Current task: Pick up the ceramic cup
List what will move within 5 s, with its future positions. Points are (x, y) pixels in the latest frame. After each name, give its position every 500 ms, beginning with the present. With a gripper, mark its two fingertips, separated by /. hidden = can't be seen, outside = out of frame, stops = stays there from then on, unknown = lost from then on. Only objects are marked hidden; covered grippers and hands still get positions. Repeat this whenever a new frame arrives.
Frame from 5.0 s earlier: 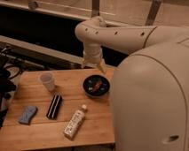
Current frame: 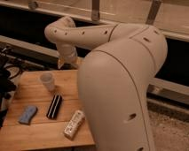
robot's right gripper: (63, 69)/(83, 71) (61, 69)/(82, 71) (59, 69)/(80, 71) (57, 69)/(79, 70) (56, 70)/(77, 70) (55, 72)/(75, 71) (56, 72)/(63, 73) (51, 70)/(52, 70) (53, 71)/(57, 71) (53, 70)/(55, 70) (50, 71)/(58, 71)

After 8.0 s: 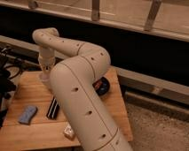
translucent white cup: (48, 82) (47, 82) (46, 82) (47, 82) (48, 82) (48, 82) (48, 82) (48, 82) (51, 82) (51, 80) (52, 75)
robot's right gripper: (47, 74)/(50, 74) (41, 75)/(56, 74) (42, 72)/(62, 72) (41, 71)/(61, 73) (44, 76)/(63, 78) (42, 76)/(61, 78) (47, 78)/(65, 82) (52, 82)/(66, 85) (57, 83)/(60, 84) (58, 80)/(60, 80) (59, 76)/(61, 76)

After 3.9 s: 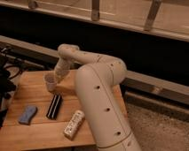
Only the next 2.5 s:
translucent white cup: (51, 82) (51, 81) (52, 76) (51, 73) (50, 70) (50, 68)
robot's right gripper: (56, 82)/(61, 84) (58, 82)/(59, 82) (59, 77)/(61, 77) (58, 73)/(60, 73) (58, 71)/(60, 71) (58, 69)/(60, 70)

